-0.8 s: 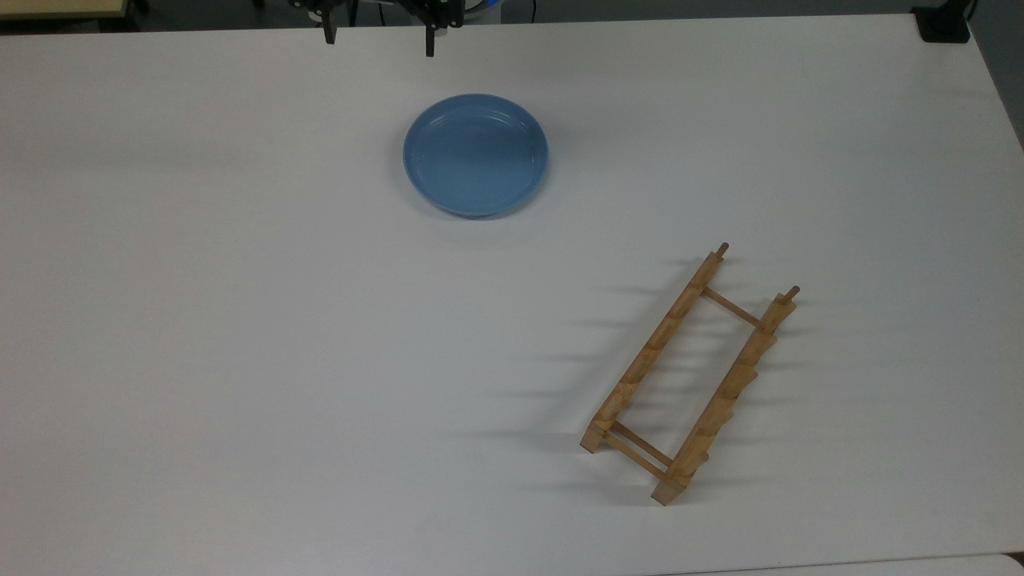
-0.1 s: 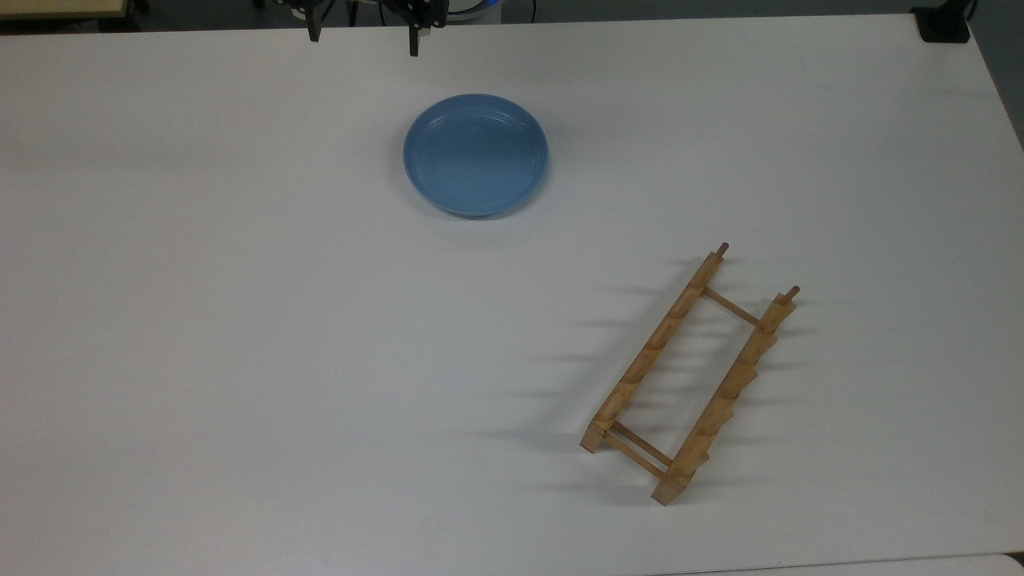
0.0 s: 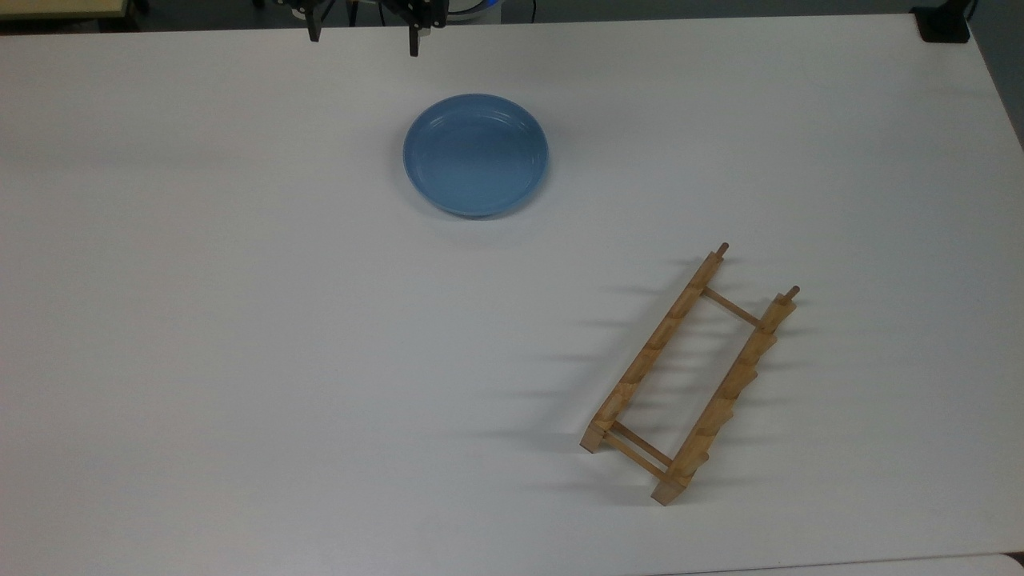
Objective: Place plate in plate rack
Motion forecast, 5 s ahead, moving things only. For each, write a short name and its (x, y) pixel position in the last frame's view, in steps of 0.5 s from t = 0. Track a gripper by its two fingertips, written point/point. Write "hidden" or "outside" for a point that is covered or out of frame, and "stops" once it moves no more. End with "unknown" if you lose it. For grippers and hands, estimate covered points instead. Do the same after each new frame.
blue plate: (475, 155) (475, 155) (475, 155) (475, 155) (475, 155) (475, 155) (475, 155) (480, 163) (519, 163) (620, 173) (714, 230)
gripper: (324, 33)/(412, 49) (324, 33)/(412, 49) (324, 34)/(413, 49) (336, 50)/(425, 55) (362, 117)/(436, 100) (392, 178)/(435, 161) (409, 194)/(435, 183) (418, 193)/(423, 191) (427, 173)/(431, 171) (520, 142)/(525, 142) (624, 172)/(629, 173)

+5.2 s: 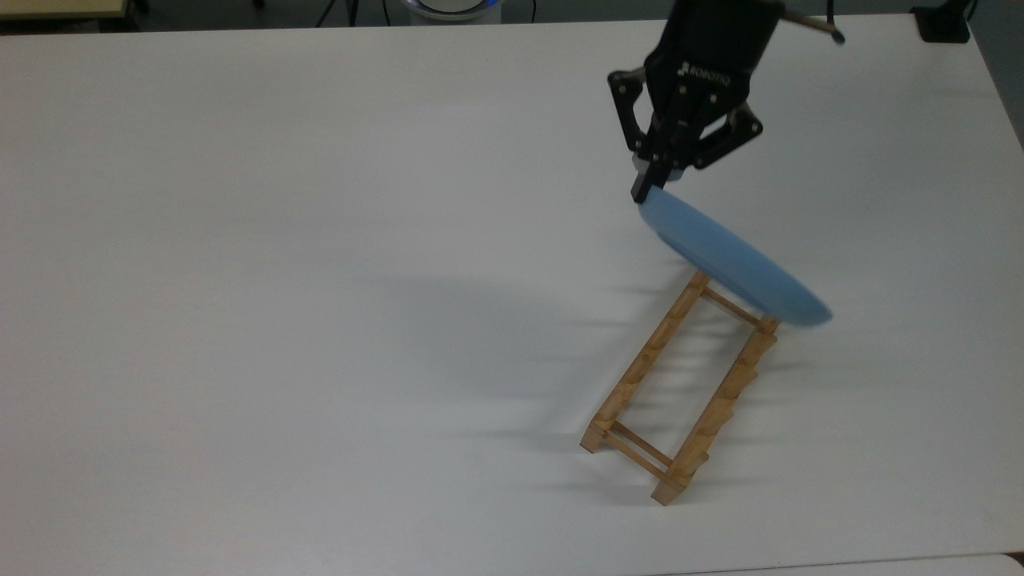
blue plate: (734, 256) (733, 312) (738, 310) (738, 307) (748, 301) (755, 286) (750, 290) (727, 304) (700, 305) (691, 304) (691, 307)
wooden plate rack: (690, 374) (690, 374) (690, 374) (674, 362) (667, 357) stops
gripper: (637, 194)/(642, 195) (643, 250)/(648, 252) (654, 254)/(659, 256) (668, 254)/(672, 256) (670, 254)/(674, 255) (680, 236)/(683, 237) (675, 256)/(679, 256) (648, 278)/(652, 278) (630, 287)/(636, 287) (609, 253)/(674, 257) (564, 181)/(648, 193)

